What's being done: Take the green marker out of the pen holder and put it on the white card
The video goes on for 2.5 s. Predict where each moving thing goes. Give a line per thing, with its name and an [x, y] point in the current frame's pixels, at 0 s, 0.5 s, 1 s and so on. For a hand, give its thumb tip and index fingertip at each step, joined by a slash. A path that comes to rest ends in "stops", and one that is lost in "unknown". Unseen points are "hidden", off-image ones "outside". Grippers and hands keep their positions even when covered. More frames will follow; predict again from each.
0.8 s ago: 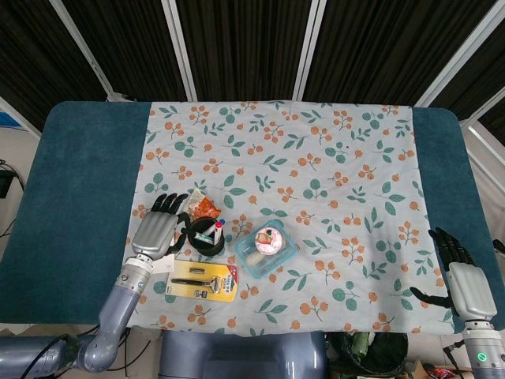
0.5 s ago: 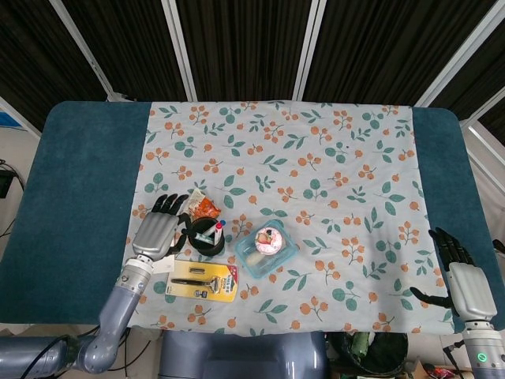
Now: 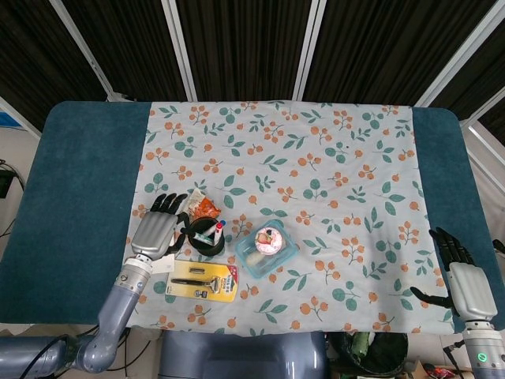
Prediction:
green marker: [204, 238] [202, 238] [189, 229] [155, 217] [141, 230] [163, 249]
left robot hand: [184, 233]/[188, 228] [184, 231]/[188, 227] [172, 222]/[176, 217] [139, 211]/[143, 206] [129, 226]/[132, 205] [125, 238]/[122, 184]

